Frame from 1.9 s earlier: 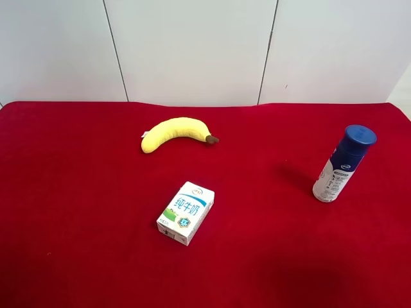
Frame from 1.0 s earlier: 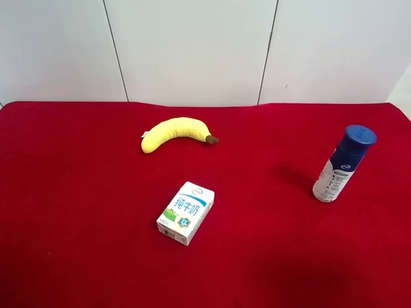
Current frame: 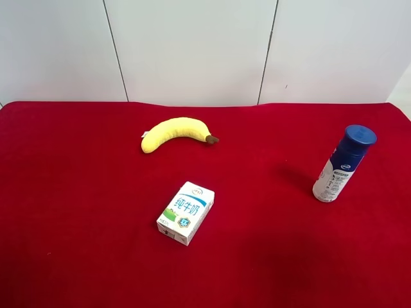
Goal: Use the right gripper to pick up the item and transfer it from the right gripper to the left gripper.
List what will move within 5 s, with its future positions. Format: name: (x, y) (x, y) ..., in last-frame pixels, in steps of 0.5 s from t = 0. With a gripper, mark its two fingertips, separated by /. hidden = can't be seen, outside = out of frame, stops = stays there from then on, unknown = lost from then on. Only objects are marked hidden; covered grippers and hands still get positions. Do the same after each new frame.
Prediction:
blue and white bottle: (344, 164) (344, 164) (344, 164) (344, 164) (344, 164) (343, 162) (340, 152) (338, 142) (327, 135) (277, 143) (227, 152)
right gripper: outside outside (347, 116)/(410, 116) (338, 136)/(405, 134) (333, 170)/(394, 163) (327, 157)/(381, 150) (328, 144)/(374, 141) (330, 131)/(368, 132) (324, 121)/(355, 125) (276, 126)/(307, 130) (229, 130)/(259, 135)

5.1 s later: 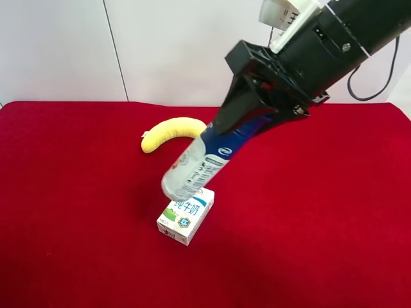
blue and white bottle: (215, 154) (200, 146) (182, 135) (167, 125) (161, 119) (159, 116) (160, 118) (161, 119) (161, 119) (162, 118) (166, 114)
left gripper: outside (59, 207)/(46, 117) (91, 202)/(75, 117) (131, 196)/(112, 115) (143, 193)/(123, 109) (144, 181)/(127, 111) (141, 173)/(126, 118) (143, 173)/(127, 122) (143, 173)/(127, 122) (144, 173)/(127, 121) (150, 169)/(132, 118)
right gripper: (217, 132)/(247, 136) (203, 124)/(234, 132) (187, 111)/(219, 124) (172, 98)/(206, 115) (164, 89)/(197, 110) (161, 86)/(194, 108) (161, 89)/(207, 114) (165, 97)/(224, 121) (190, 111)/(242, 127) (270, 121)/(281, 140) outside

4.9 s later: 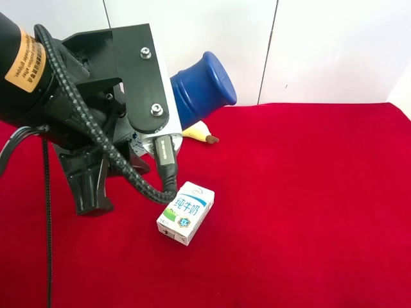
blue and white bottle: (165, 114) (169, 110) (172, 106) (176, 102) (155, 90) (102, 90) (65, 124) (68, 155) (74, 174) (78, 185) (78, 185)
left gripper: (150, 169)/(132, 118) (154, 166)/(135, 115) (159, 163)/(139, 111) (164, 159)/(142, 108) (154, 145)/(128, 104) (115, 131)/(89, 103) (85, 152)/(62, 130) (88, 177)/(64, 157) (95, 188)/(69, 169) (89, 188)/(61, 171) (61, 169)/(31, 156)

